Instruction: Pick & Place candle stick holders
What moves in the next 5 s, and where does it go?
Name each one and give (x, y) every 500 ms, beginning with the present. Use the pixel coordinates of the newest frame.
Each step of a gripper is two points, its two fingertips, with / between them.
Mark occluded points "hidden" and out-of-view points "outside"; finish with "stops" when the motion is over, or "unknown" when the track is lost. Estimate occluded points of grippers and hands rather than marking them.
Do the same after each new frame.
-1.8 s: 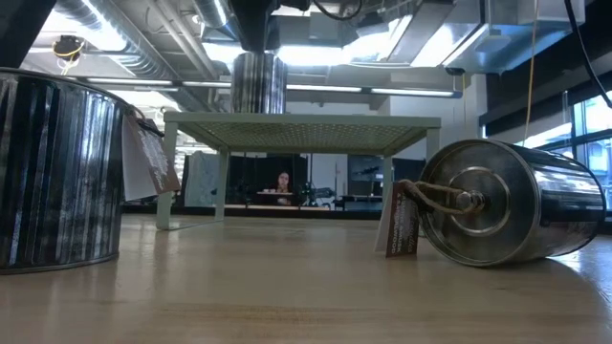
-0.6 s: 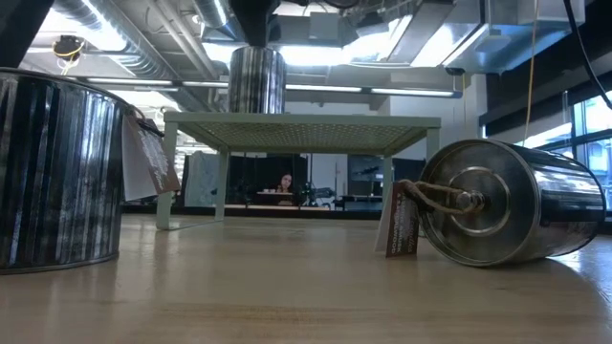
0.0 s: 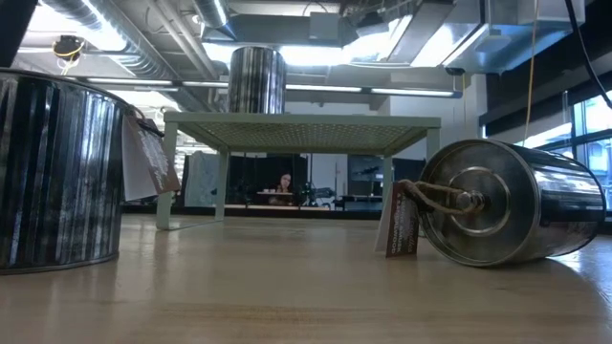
ribbed silver jar: (257, 84) (257, 84) (257, 84) (257, 84) (257, 84) (257, 84) (246, 84) (233, 83) stops
robot's left gripper: outside outside outside outside outside (309, 53)/(309, 53) (295, 72)/(295, 72) (280, 75)/(280, 75) (271, 55)/(271, 55) (195, 87)/(195, 87) (181, 114)/(181, 114)

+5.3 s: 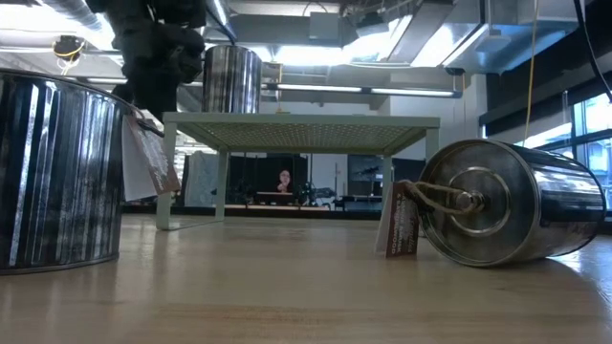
robot's left gripper: (172, 128)/(173, 128) (183, 130)/(183, 130) (194, 128)/(194, 128) (190, 122)/(191, 122) (182, 124)/(182, 124) (175, 105)/(175, 105) (154, 20)/(154, 20) outside outside outside outside

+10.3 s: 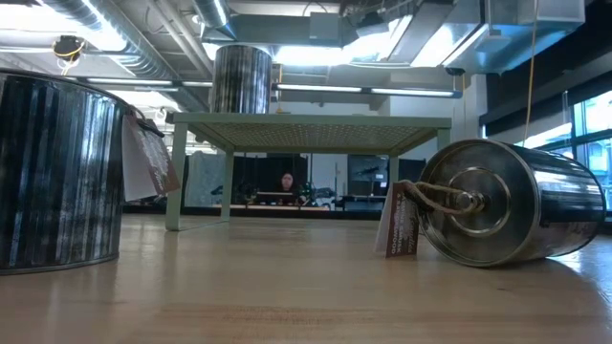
lidded silver candle jar with tag: (511, 203) (511, 203) (421, 202) (343, 200) (283, 199) (254, 199) (251, 199) (249, 199) (255, 199) (261, 199) (262, 199)
black candlestick holder: hidden hidden (591, 129) (510, 88) hidden hidden hidden (523, 209) (500, 208) (480, 208) (487, 210)
robot's right gripper: outside outside (579, 35)/(581, 36) outside/(508, 0) outside outside outside outside outside outside outside

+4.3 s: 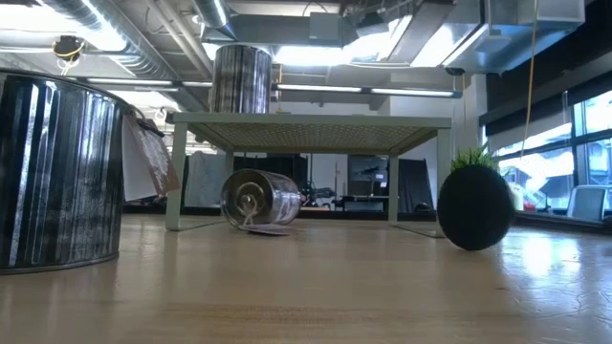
black candlestick holder: (477, 207) (484, 209) (491, 211) stops
black candlestick holder: hidden hidden hidden hidden hidden hidden (270, 5) (268, 12) (262, 24) (257, 31) (253, 37)
robot's left gripper: outside outside outside outside outside outside outside outside outside (270, 11)/(271, 10) (266, 16)/(267, 15)
robot's right gripper: outside outside outside outside outside outside outside outside outside outside outside/(285, 3)

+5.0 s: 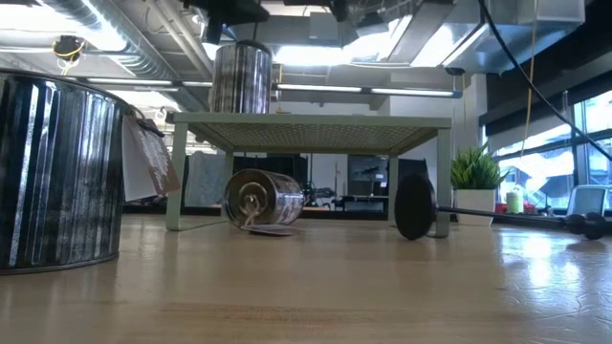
black candlestick holder: (253, 37) (252, 41) (251, 45) (251, 46) (249, 48) (251, 48) (255, 47) (258, 46) (263, 52) (268, 59) (270, 61)
robot's left gripper: (266, 16)/(267, 15) (264, 20)/(264, 19) (264, 20)/(264, 20) (264, 21)/(264, 20) (262, 24)/(262, 23) (262, 23)/(262, 23) (264, 26)/(264, 25) (267, 42)/(267, 41) (262, 64)/(262, 63) (274, 80)/(274, 79) (276, 82)/(276, 81)
robot's right gripper: outside/(285, 3) outside/(288, 0) (288, 0)/(291, 16) (279, 28)/(279, 44) (299, 60)/(307, 71) (334, 13)/(341, 26) (354, 1)/(362, 15) outside outside outside/(383, 3) outside/(383, 5)

